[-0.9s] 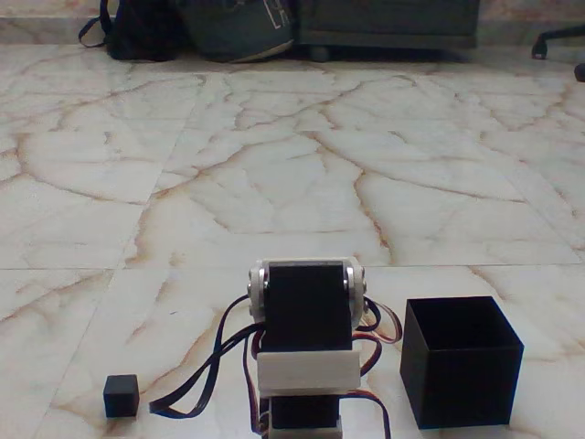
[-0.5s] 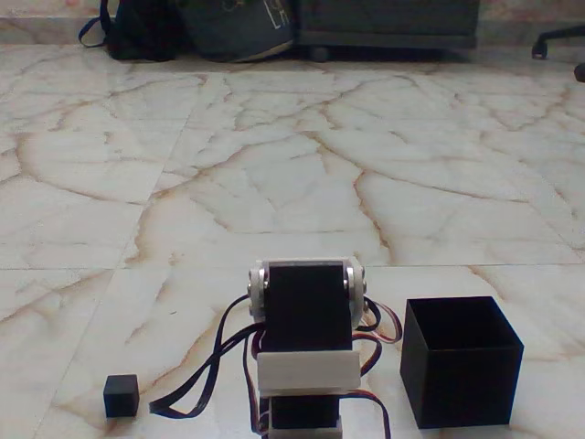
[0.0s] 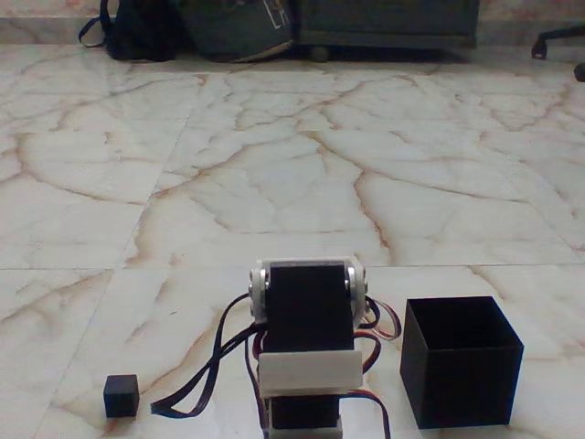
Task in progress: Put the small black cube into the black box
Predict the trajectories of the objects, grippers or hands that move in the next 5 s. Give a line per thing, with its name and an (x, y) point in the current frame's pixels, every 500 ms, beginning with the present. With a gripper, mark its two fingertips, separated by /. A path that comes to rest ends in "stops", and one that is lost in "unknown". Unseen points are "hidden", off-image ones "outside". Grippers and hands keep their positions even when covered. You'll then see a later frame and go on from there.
small black cube: (122, 396) (122, 396) (122, 396) (122, 396) (169, 346) (219, 293) (363, 255) hidden hidden hidden hidden
gripper: outside (148, 348)/(149, 340) (111, 386)/(114, 378) (121, 411)/(123, 403) (134, 428)/(135, 424) (198, 329)/(199, 326) (355, 270)/(356, 267) (477, 284)/(478, 280) (420, 275)/(422, 268) (317, 396)/(318, 388) outside

